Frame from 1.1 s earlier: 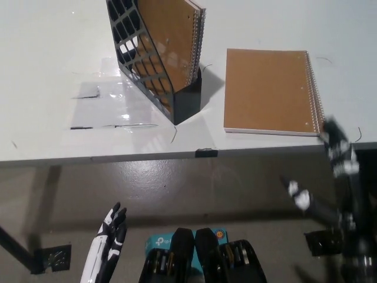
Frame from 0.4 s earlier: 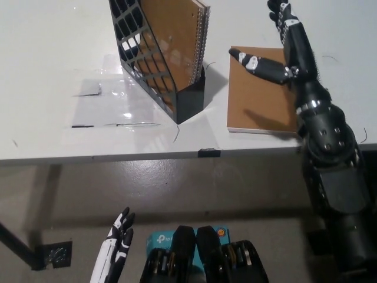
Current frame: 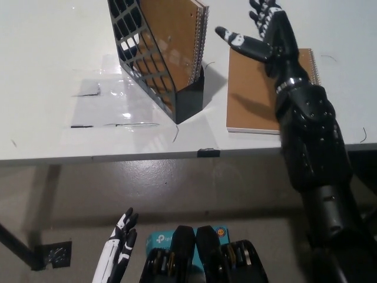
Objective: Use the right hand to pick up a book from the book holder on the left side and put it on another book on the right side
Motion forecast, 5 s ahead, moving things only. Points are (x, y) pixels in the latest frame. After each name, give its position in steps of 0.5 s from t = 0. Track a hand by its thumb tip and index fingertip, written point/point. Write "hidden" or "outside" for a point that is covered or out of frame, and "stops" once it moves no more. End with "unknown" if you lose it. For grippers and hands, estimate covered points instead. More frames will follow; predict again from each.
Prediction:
brown spiral notebook: (168, 41) (168, 41) (168, 41) (168, 41) (164, 42) (168, 38) (174, 34) (175, 27) (184, 8) (201, 3) hidden
right robot hand: (216, 29)/(258, 0) (182, 42)/(226, 0) (173, 52)/(206, 1) (169, 40)/(201, 1) (174, 29)/(194, 4) (187, 24)/(207, 3) (203, 13)/(223, 2) (211, 4)/(225, 0) (221, 0)/(233, 0) outside outside

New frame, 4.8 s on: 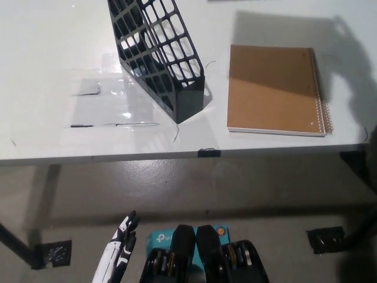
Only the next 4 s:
brown spiral notebook: hidden hidden (277, 35) (273, 56) (276, 64) (261, 77) stops
left robot hand: (134, 232)/(134, 211) (134, 235)/(134, 214) (135, 236)/(134, 215) (135, 234)/(135, 213) (135, 233)/(135, 213) (134, 233)/(133, 212) (133, 232)/(133, 211) (134, 226)/(133, 204) (135, 210)/(135, 189)
right robot hand: outside outside (317, 0)/(322, 0) (314, 1)/(316, 1) (320, 6)/(323, 2) (324, 7)/(334, 0) (333, 2)/(349, 0) (316, 33)/(338, 17) (295, 130)/(324, 83)

